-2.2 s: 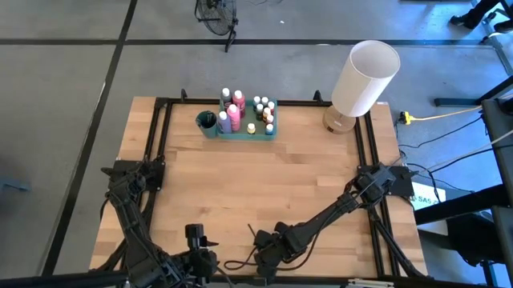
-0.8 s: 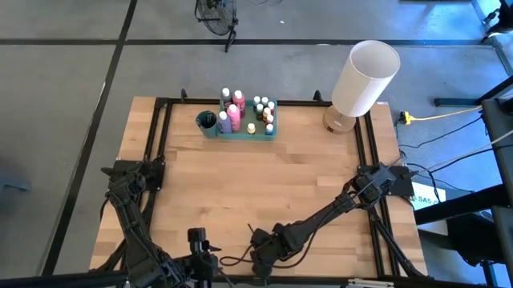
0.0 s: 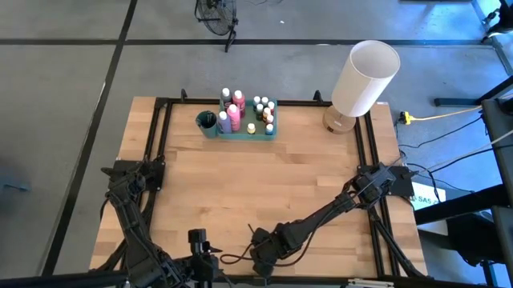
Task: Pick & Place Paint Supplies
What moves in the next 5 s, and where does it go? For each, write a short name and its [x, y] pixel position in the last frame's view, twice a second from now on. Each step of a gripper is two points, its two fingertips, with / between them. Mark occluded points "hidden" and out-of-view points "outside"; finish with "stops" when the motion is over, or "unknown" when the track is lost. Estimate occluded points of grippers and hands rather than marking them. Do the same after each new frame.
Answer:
robot's left gripper: [221, 251]/[222, 268] [221, 252]/[222, 269] [221, 252]/[222, 269] [222, 253]/[222, 270] [222, 254]/[223, 271] [222, 255]/[223, 272] [222, 255]/[223, 272] [226, 250]/[227, 267] [224, 254]/[226, 270] [245, 254]/[245, 263] [253, 255]/[250, 262]
robot's right gripper: [272, 261]/[275, 257] [273, 261]/[275, 257] [271, 260]/[273, 256] [269, 260]/[271, 256] [270, 257]/[271, 255] [270, 253]/[270, 253] [271, 251]/[271, 251] [273, 249]/[273, 249] [274, 248]/[274, 248] [272, 253]/[272, 253] [271, 258]/[271, 258]

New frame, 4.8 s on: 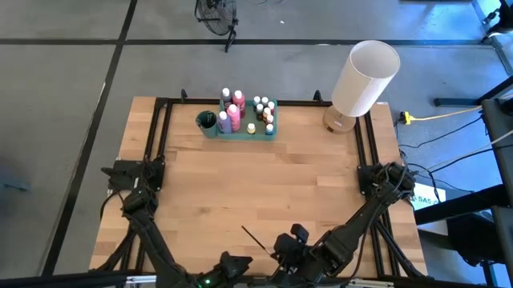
thin dark paintbrush: [257, 242] [255, 246] [253, 248] [252, 249] [252, 249] [250, 249] [248, 247] [241, 230] [221, 186] [194, 146] [186, 148]
robot's left gripper: [252, 258]/[249, 265] [257, 251]/[253, 257] [259, 251]/[253, 256] [263, 245]/[257, 252] [261, 247]/[258, 251] [259, 251]/[258, 251] [259, 250]/[259, 251] [249, 232]/[249, 233] [235, 180]/[235, 181] [200, 135]/[200, 136] [191, 142]/[192, 142]
robot's right gripper: [272, 255]/[272, 255] [269, 263]/[269, 263] [269, 263]/[269, 263] [269, 263]/[269, 263] [269, 262]/[269, 262] [269, 263]/[269, 263] [269, 266]/[269, 262] [279, 284]/[279, 273] outside outside outside/[287, 284]

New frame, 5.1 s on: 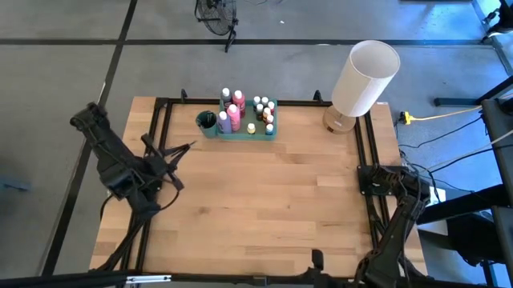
thin dark paintbrush: [185, 150] [196, 170] [213, 201] [235, 193] [239, 165] [222, 137] [208, 123] [205, 115] [206, 113] stops
robot's left gripper: [190, 145]/[190, 146] [198, 164]/[198, 165] [216, 203]/[216, 204] [237, 197]/[237, 197] [246, 161]/[246, 162] [225, 134]/[226, 135] [208, 120]/[209, 121] [207, 110]/[207, 110] stops
robot's right gripper: outside/[284, 281] outside/[278, 279] outside/[286, 286] outside outside outside outside/[282, 286] outside/[278, 281] stops

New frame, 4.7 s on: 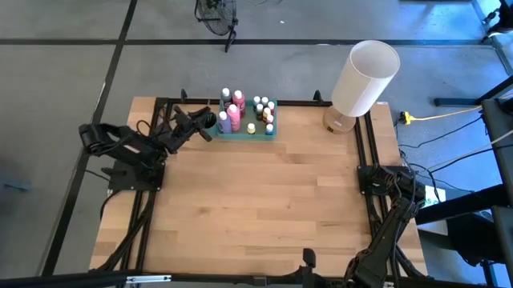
robot's left gripper: [209, 107]/[210, 108] [211, 109]/[211, 109] [211, 110]/[212, 110] [212, 112]/[214, 113] [210, 109]/[213, 112] [209, 109]/[213, 114] [212, 127]/[212, 127] [216, 137]/[216, 137] [214, 142]/[214, 142] stops
robot's right gripper: outside/[277, 278] outside/[277, 278] outside/[277, 278] outside/[276, 277] outside/[276, 277] outside/[275, 281] outside/[273, 280] [299, 233]/[299, 233] [313, 206]/[313, 206] [300, 217]/[300, 217] [303, 199]/[303, 199]

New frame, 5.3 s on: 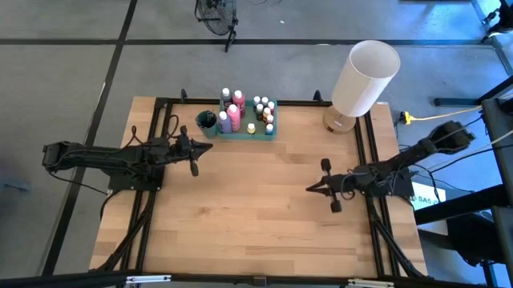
robot's left gripper: [213, 145]/[213, 145] [213, 146]/[213, 146] [213, 146]/[213, 146] [214, 147]/[214, 147] [214, 149]/[214, 149] [214, 149]/[214, 149] [214, 154]/[214, 154] [212, 164]/[212, 164] [201, 166]/[201, 166] [201, 168]/[201, 168] [204, 164]/[204, 164]
robot's right gripper: [306, 191]/[306, 191] [309, 183]/[309, 183] [316, 178]/[316, 178] [316, 172]/[316, 172] [317, 172]/[317, 172] [324, 178]/[324, 178] stops

